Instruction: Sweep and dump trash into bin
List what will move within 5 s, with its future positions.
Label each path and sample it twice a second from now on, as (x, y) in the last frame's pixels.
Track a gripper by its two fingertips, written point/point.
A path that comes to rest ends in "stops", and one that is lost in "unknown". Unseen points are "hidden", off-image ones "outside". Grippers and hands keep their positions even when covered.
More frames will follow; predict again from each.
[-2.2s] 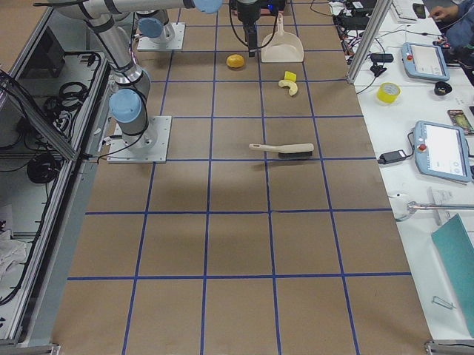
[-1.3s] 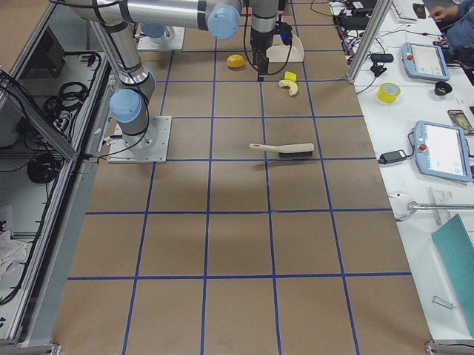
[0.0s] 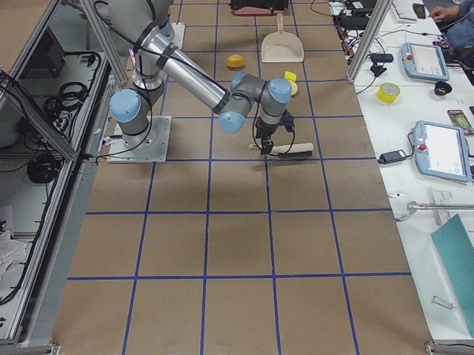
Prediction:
beige hand brush with black bristles: (285, 150) (286, 148) (287, 140) (287, 118) (287, 97) (286, 83) (284, 72) (282, 61) (281, 55) (280, 51) (252, 57)
beige dustpan: (282, 45) (282, 45) (283, 45) (285, 45) (287, 45) (285, 46) (284, 46) (283, 46) (281, 46) (278, 46) (268, 44)
yellow sponge piece: (290, 76) (290, 76) (290, 76) (290, 76) (290, 76) (287, 67) (289, 59) (291, 51) (290, 46) (287, 43) (278, 43)
pale curved food piece: (289, 87) (289, 87) (289, 87) (289, 87) (289, 86) (285, 76) (286, 66) (286, 56) (285, 51) (283, 48) (275, 48)
robot's left gripper: (286, 10)/(273, 15) (291, 21)/(277, 23) (289, 26)/(276, 27) (287, 27)/(276, 27) (283, 28)/(278, 29) (282, 28)/(276, 28) (281, 27)/(275, 27) (280, 28)/(274, 28) (279, 27)/(273, 27) (276, 25)/(271, 25) (269, 23)/(264, 23)
robot's right gripper: (258, 139)/(262, 154) (259, 145)/(261, 152) (263, 143)/(264, 148) (260, 110)/(261, 114) (265, 94)/(266, 97) (265, 79)/(265, 82) (261, 68)/(261, 71) (259, 57)/(259, 60) (260, 47)/(259, 51) (259, 48)/(259, 51) (228, 53)/(227, 56)

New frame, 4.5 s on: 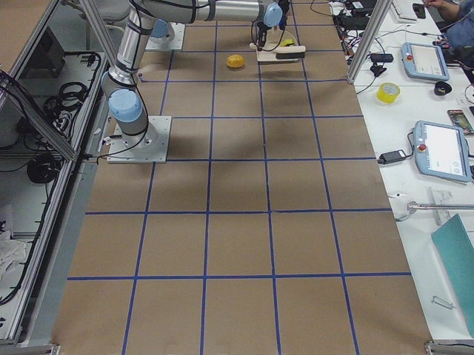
beige hand brush with black bristles: (281, 51) (253, 57) (225, 63) (215, 64) (224, 61) (234, 58) (238, 53) (242, 49) (253, 51) (271, 74) (293, 111)
beige dustpan: (278, 46) (269, 44) (259, 42) (253, 42) (250, 42) (247, 42) (248, 42) (249, 41) (252, 41) (254, 38) (255, 32)
yellow sponge piece: (287, 43) (278, 43) (269, 42) (263, 42) (260, 43) (257, 43) (258, 41) (259, 40) (261, 37) (263, 34) (265, 30)
pale curved food piece: (284, 48) (275, 48) (267, 49) (262, 49) (259, 50) (256, 50) (256, 48) (257, 46) (259, 44) (262, 40) (264, 36)
round orange bun: (236, 61) (236, 61) (236, 61) (236, 60) (238, 56) (240, 53) (240, 48) (241, 43) (244, 41) (245, 39) (246, 36)
robot's left gripper: (277, 25)/(271, 25) (270, 23)/(264, 23) (260, 24)/(255, 24) (254, 25)/(249, 24) (251, 23)/(245, 23) (250, 26)/(244, 26) (251, 25)/(245, 25) (252, 23)/(247, 23) stops
robot's right gripper: (259, 48)/(259, 51) (229, 53)/(229, 56) (197, 54)/(195, 56) (194, 50)/(191, 52) (201, 48)/(199, 50) (213, 45)/(211, 47) (218, 40)/(217, 43) (219, 42)/(219, 46) (226, 42)/(226, 46) (253, 62)/(253, 65) (269, 103)/(269, 107)

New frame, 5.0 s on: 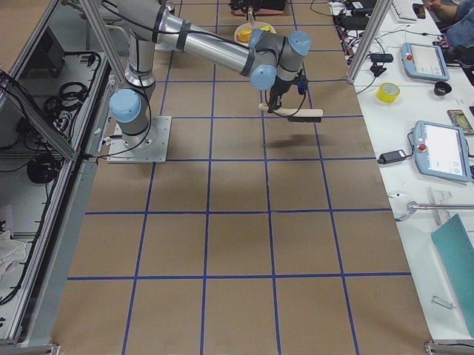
beige hand brush with black bristles: (295, 114) (297, 140) (291, 147) (289, 149) stops
beige dustpan: (255, 32) (259, 19) hidden hidden hidden hidden hidden hidden hidden hidden (286, 25)
yellow sponge piece: (265, 30) (265, 15) hidden hidden hidden hidden hidden hidden hidden hidden hidden
pale curved food piece: (264, 35) (264, 22) hidden hidden hidden hidden hidden hidden hidden hidden hidden
round orange bun: (246, 35) (248, 21) hidden hidden hidden hidden hidden hidden hidden hidden hidden
robot's left gripper: (253, 21)/(248, 21) (253, 10)/(248, 11) outside outside outside outside outside outside outside outside (281, 12)/(276, 12)
robot's right gripper: (269, 106)/(270, 110) (271, 139)/(272, 143) (265, 146)/(266, 151) (263, 146)/(264, 151) (266, 140)/(268, 153) (270, 118)/(273, 134) (265, 67)/(266, 83) (257, 37)/(258, 51) (260, 35)/(262, 49) stops

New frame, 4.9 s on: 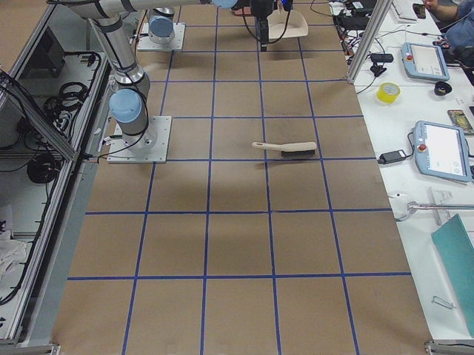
beige dustpan: (286, 24) (284, 32) (283, 40) (282, 44) stops
robot's left gripper: (282, 9)/(276, 9) (283, 20)/(277, 20) (282, 25)/(277, 25) (281, 27)/(275, 27) (280, 26)/(275, 26) (283, 24)/(272, 23) (285, 13)/(270, 15) outside/(261, 3) outside outside outside

